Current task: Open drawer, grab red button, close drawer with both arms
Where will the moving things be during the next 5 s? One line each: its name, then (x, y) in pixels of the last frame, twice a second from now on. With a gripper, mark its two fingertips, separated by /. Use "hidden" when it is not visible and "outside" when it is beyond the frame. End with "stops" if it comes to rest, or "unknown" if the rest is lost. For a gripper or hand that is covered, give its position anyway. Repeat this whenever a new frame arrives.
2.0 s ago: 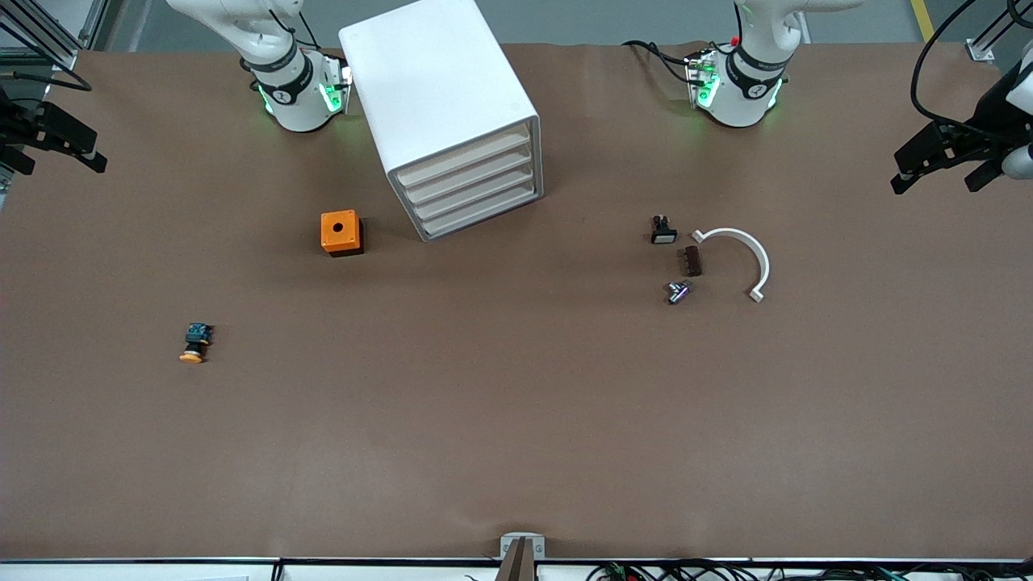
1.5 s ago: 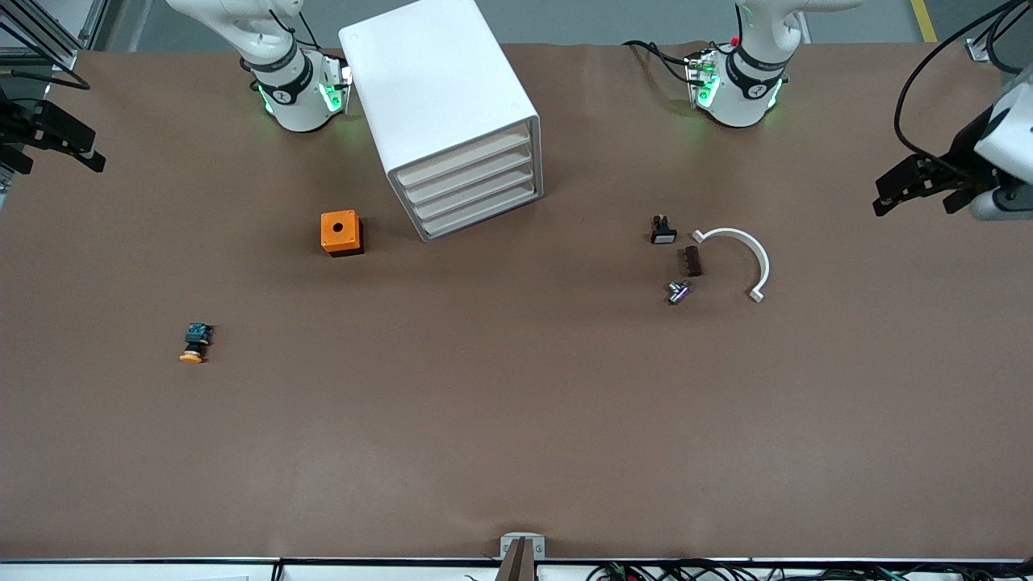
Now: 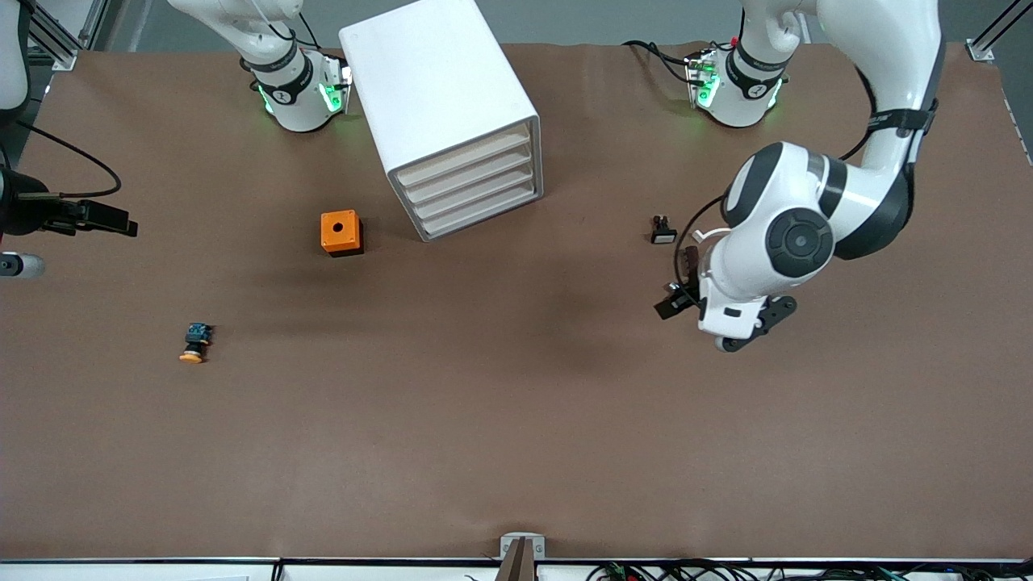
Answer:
white drawer: (447, 131) (447, 131) (447, 131) (447, 131) (447, 131) (447, 131) (447, 131) (447, 131) (452, 140) (464, 164) (478, 192)
robot's left gripper: (665, 305)/(706, 277) (594, 284)/(621, 244) (562, 259)/(574, 215) (545, 236)/(551, 197) (524, 212)/(526, 179) (512, 187)/(513, 170) (510, 170)/(509, 154) (505, 150)/(505, 142) (507, 149)/(507, 147) (518, 171)/(518, 169) (540, 204)/(540, 202)
robot's right gripper: (77, 229)/(133, 230) (86, 222)/(142, 227) (116, 219)/(171, 231) (169, 213)/(224, 231) (201, 211)/(254, 233) (218, 211)/(270, 234) (243, 209)/(294, 233) (296, 207)/(344, 233) (350, 229)/(395, 256) (378, 225)/(421, 253) (388, 222)/(432, 249)

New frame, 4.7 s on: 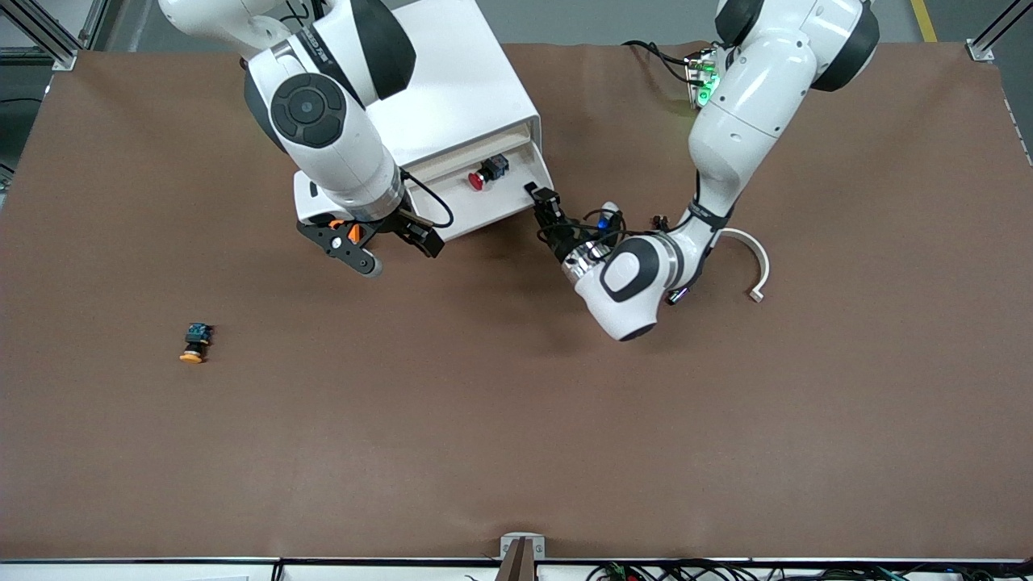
white drawer: (470, 176) (486, 207) stops
red push button: (487, 171) (507, 200) (507, 207) (507, 208) (507, 208) (507, 208) (507, 208) (506, 210) (505, 211) (464, 234) (398, 272)
robot's left gripper: (527, 185)/(526, 183) (547, 214)/(547, 212) (553, 225)/(553, 213) (569, 256)/(577, 224) (585, 262)/(612, 223) (605, 289)/(643, 258) (606, 330)/(645, 302) (597, 352)/(639, 327) (571, 350)/(615, 328) (555, 339)/(600, 319) (543, 324)/(587, 306)
robot's right gripper: (386, 222)/(429, 250) (400, 221)/(443, 249) (456, 214)/(496, 241) (482, 197)/(521, 222) (491, 190)/(529, 213) (491, 194)/(529, 217) (492, 197)/(529, 220) (495, 195)/(528, 218) (503, 203)/(518, 214) (485, 211)/(502, 223) (391, 263)/(411, 271)

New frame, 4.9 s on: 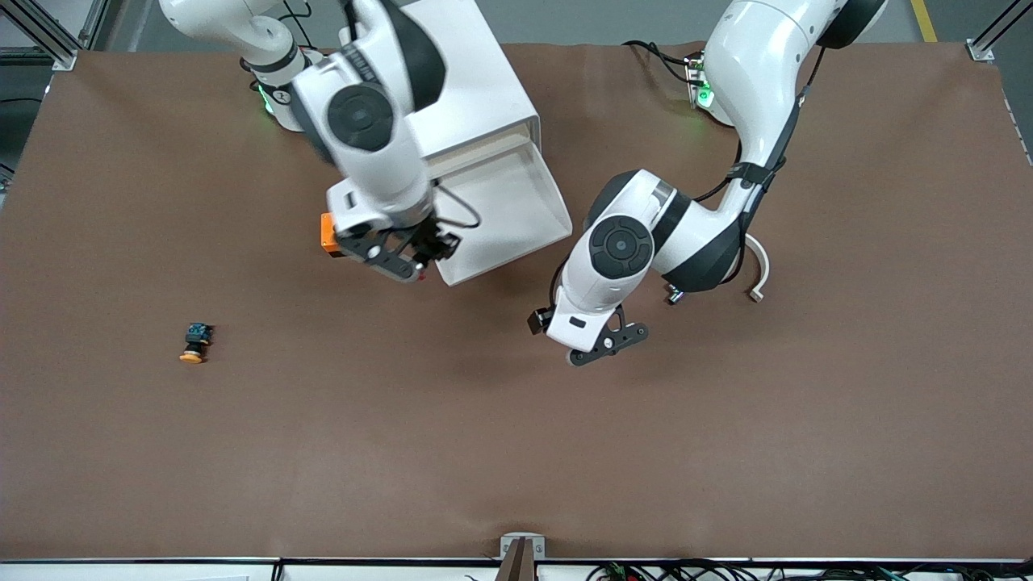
white drawer: (487, 211) (487, 211) (487, 211) (480, 200) (469, 177) (459, 154) (452, 141) (450, 136) stops
red push button: (426, 255) (319, 318) (252, 339) (243, 345) (236, 345) stops
robot's left gripper: (544, 326)/(589, 308) (524, 304)/(568, 290) (505, 284)/(549, 273) (485, 264)/(530, 256) (469, 242)/(513, 237) (458, 224)/(502, 221) (448, 204)/(491, 202) (447, 201)/(489, 199) (471, 245)/(515, 238) (519, 292)/(564, 275) (598, 305)/(643, 280)
robot's right gripper: (420, 245)/(440, 255) (310, 310)/(331, 315) (246, 330)/(266, 334) (235, 341)/(253, 343) (230, 342)/(247, 344) (227, 337)/(245, 339) (227, 337)/(245, 339) (212, 336)/(247, 341) (181, 327)/(225, 333) (130, 290)/(182, 297) (67, 235)/(127, 245)

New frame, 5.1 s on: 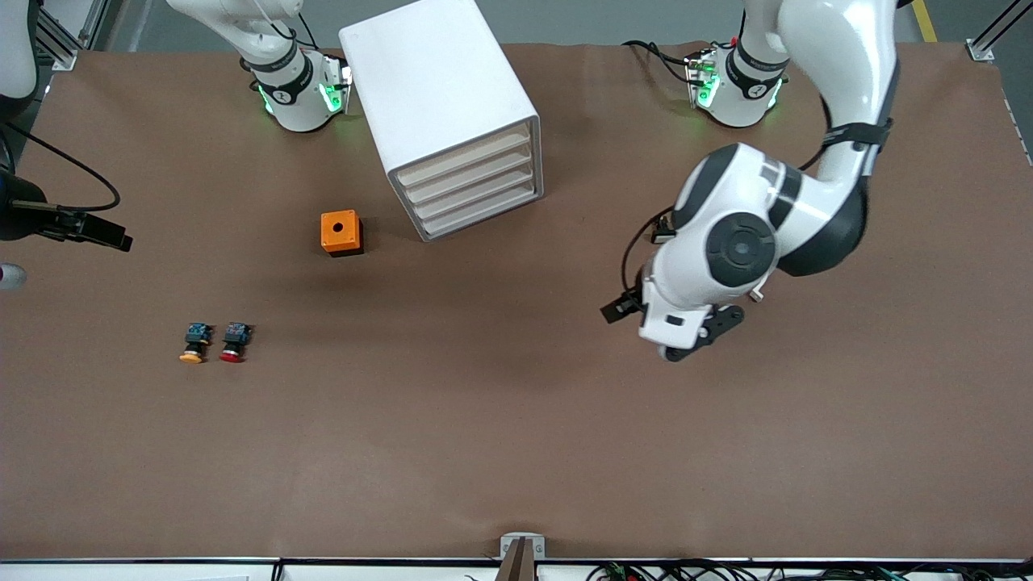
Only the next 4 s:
robot's left gripper: (612, 308)/(656, 282) (678, 308)/(726, 286) (785, 282)/(839, 270) (834, 250)/(890, 244) (853, 248)/(910, 243) (879, 225)/(941, 220) (892, 200)/(957, 196) stops
robot's right gripper: (67, 235)/(127, 245) (65, 237)/(125, 247) (28, 220)/(93, 230) (28, 209)/(94, 219) (26, 198)/(92, 209) (18, 180)/(83, 191) (14, 169)/(79, 180) (17, 164)/(83, 174) (28, 157)/(93, 166)

